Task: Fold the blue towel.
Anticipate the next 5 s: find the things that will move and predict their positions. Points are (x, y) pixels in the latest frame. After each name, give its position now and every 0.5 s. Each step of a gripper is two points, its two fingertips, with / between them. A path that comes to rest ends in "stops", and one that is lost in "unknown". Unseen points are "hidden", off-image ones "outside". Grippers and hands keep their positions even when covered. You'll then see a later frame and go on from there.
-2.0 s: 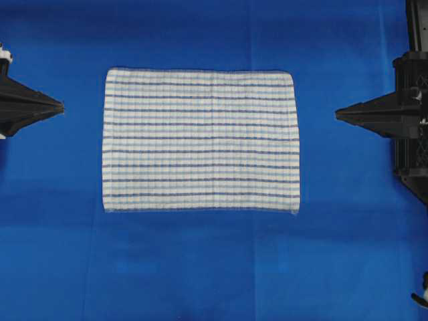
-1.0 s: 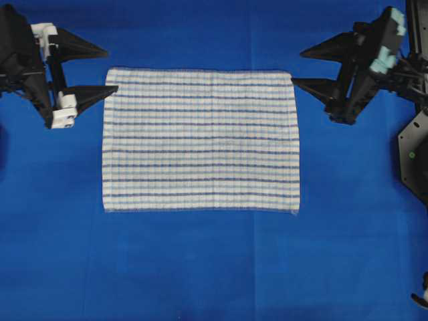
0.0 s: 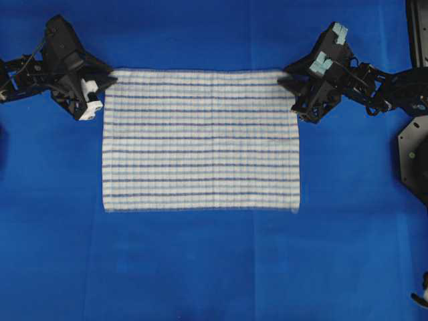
blue-striped white towel: (201, 140) (202, 138) (202, 137) (203, 141) (203, 154) (202, 164) (201, 172) stops
robot's left gripper: (111, 70)/(117, 81) (114, 74)/(115, 77) (117, 67)/(119, 71) (120, 86)/(122, 90) (107, 126)/(107, 130) (105, 150)/(105, 155) (106, 170)/(106, 174) (114, 171)/(113, 180) (107, 151)/(103, 184) (103, 122)/(102, 155) (116, 121)/(119, 151)
robot's right gripper: (281, 82)/(290, 69) (284, 77)/(286, 75) (290, 74)/(291, 72) (285, 92)/(287, 89) (299, 118)/(300, 115) (300, 142)/(300, 139) (291, 166)/(291, 163) (287, 186)/(291, 162) (287, 189)/(290, 151) (285, 153)/(293, 116) (279, 152)/(290, 117)

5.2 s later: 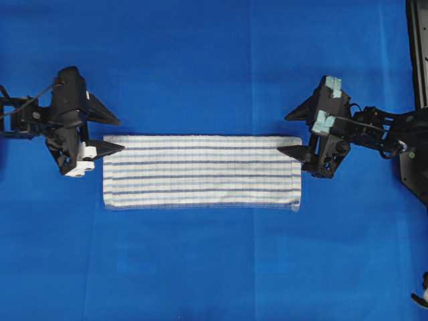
blue-striped white towel: (201, 172) (203, 171) (204, 169) (207, 161) (218, 145) (229, 129) (246, 120) (252, 118) (236, 125) (228, 128) (218, 129)
robot's left gripper: (119, 122)/(123, 149) (119, 140)/(120, 144) (121, 141)/(122, 145) (120, 135)/(121, 139) (154, 172)/(154, 176) (220, 188)/(220, 192) (269, 194)/(269, 199) (270, 205)/(270, 209) (240, 211)/(240, 215) (220, 210)/(220, 213) (212, 203)/(215, 226)
robot's right gripper: (279, 148)/(291, 116) (287, 138)/(289, 132) (287, 135)/(287, 133) (291, 136)/(291, 133) (276, 105)/(277, 102) (266, 56)/(267, 53) (259, 26)/(260, 24) (251, 25)/(252, 23) (227, 31)/(229, 28) (210, 32)/(211, 30) (193, 40)/(204, 21)

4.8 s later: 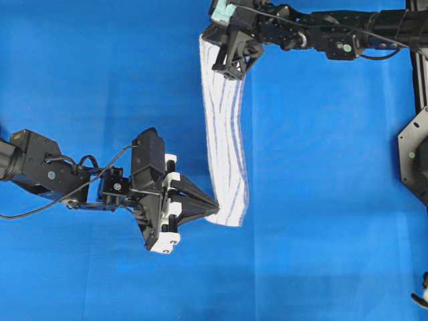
blue-striped white towel: (225, 130) (210, 129) (207, 134) (207, 134) (207, 134) (207, 134) (207, 134) (207, 134) (206, 132) (206, 130) (206, 141)
robot's left gripper: (216, 209)/(217, 213) (202, 197)/(207, 233) (175, 187)/(176, 225) (173, 102)/(180, 139) (169, 71)/(179, 107) (158, 29)/(176, 58) (169, 25)/(188, 52) (175, 36)/(187, 53) (182, 43)/(184, 46) stops
robot's right gripper: (203, 34)/(205, 30) (185, 48)/(202, 15) (202, 42)/(218, 7) (252, 53)/(269, 17) (263, 56)/(282, 22) (248, 43)/(272, 18) (238, 49)/(263, 29) (233, 54)/(254, 38) (239, 52)/(242, 49) (237, 48)/(240, 45) (239, 46)/(241, 44)

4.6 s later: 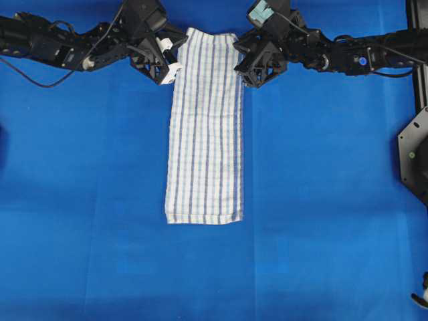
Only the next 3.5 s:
blue-striped white towel: (206, 130) (205, 145) (205, 160) (205, 173) (205, 175) stops
robot's left gripper: (186, 36)/(188, 39) (182, 47)/(184, 50) (176, 93)/(177, 96) (173, 165)/(173, 170) (173, 190)/(173, 194) (171, 190)/(171, 194) (169, 174)/(169, 211) (151, 171)/(146, 214)
robot's right gripper: (237, 44)/(240, 41) (238, 51)/(241, 48) (236, 98)/(238, 94) (237, 160)/(238, 156) (238, 179)/(239, 175) (236, 187)/(238, 183) (231, 207)/(241, 169) (245, 201)/(249, 159)

